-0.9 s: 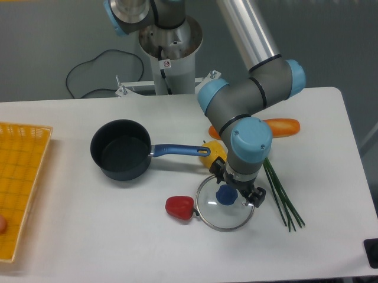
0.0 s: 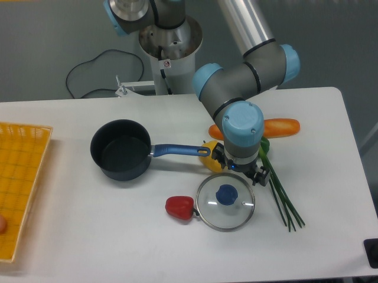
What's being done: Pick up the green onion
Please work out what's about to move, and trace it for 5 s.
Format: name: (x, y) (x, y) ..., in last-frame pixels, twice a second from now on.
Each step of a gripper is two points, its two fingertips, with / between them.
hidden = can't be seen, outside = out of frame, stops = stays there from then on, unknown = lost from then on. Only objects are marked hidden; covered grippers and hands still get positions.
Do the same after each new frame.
green onion: (275, 182) (275, 182) (275, 182) (275, 182) (275, 182) (275, 182) (275, 182) (275, 182) (275, 182) (275, 182) (264, 185)
gripper: (254, 183)/(226, 167) (257, 173)/(226, 162) (265, 160)/(234, 156) (277, 134)/(245, 133) (280, 123)/(248, 125) (279, 127)/(248, 129) (279, 128)/(248, 130) (271, 131)/(241, 133) (266, 134)/(238, 135) (258, 132)/(245, 133) (255, 131)/(249, 131)

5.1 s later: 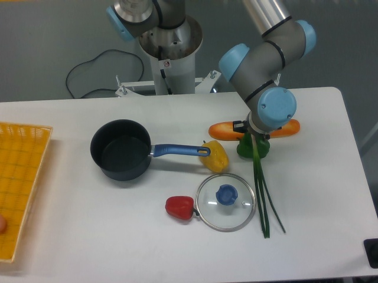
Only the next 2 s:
green onion: (261, 185) (268, 185) (252, 192) (225, 200) (209, 203)
gripper: (255, 131)/(250, 131) (263, 127)/(257, 127) (261, 133)/(254, 133) (252, 145)/(246, 142) (237, 156)/(232, 152)

